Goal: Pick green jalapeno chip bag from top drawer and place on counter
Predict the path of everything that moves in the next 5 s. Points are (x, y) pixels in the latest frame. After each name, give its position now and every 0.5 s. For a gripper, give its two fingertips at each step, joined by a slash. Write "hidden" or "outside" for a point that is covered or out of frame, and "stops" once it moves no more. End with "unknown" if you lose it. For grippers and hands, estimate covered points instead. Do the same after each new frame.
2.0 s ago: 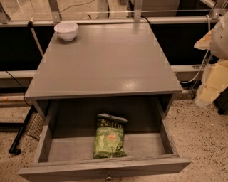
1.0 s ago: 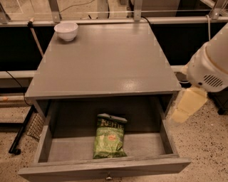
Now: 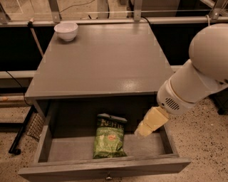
robot gripper: (138, 135)/(161, 93) (130, 135)/(156, 101) (121, 134)/(150, 108) (110, 135)/(141, 114) (101, 135)/(135, 119) (98, 135)/(135, 124) (97, 134)/(135, 124) (94, 134)/(132, 128) (94, 135)/(129, 131) (93, 137)/(126, 133) (103, 135)/(119, 134)

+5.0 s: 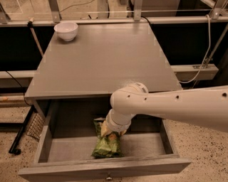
green jalapeno chip bag: (108, 138) (115, 136) (126, 133) (135, 126) (138, 124) (146, 114) (149, 102) (149, 93) (149, 77) (141, 61) (136, 51)
robot gripper: (103, 135)/(119, 134) (112, 131)/(121, 130) (124, 126)/(131, 125) (133, 119)/(139, 118) (136, 117)/(142, 116) (144, 107)/(150, 106) (146, 95)/(153, 95) (146, 88)/(153, 87) (144, 72)/(151, 71) (137, 56)/(143, 55) (132, 47)/(138, 46)

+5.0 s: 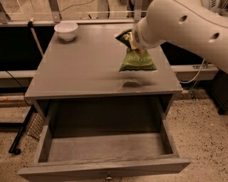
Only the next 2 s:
green jalapeno chip bag: (136, 51) (134, 49) (134, 48) (135, 50) (139, 58)
robot gripper: (132, 47)/(138, 46) (130, 45)/(136, 44) (129, 44)/(136, 43) (125, 44)/(140, 41) (113, 45)/(151, 38)

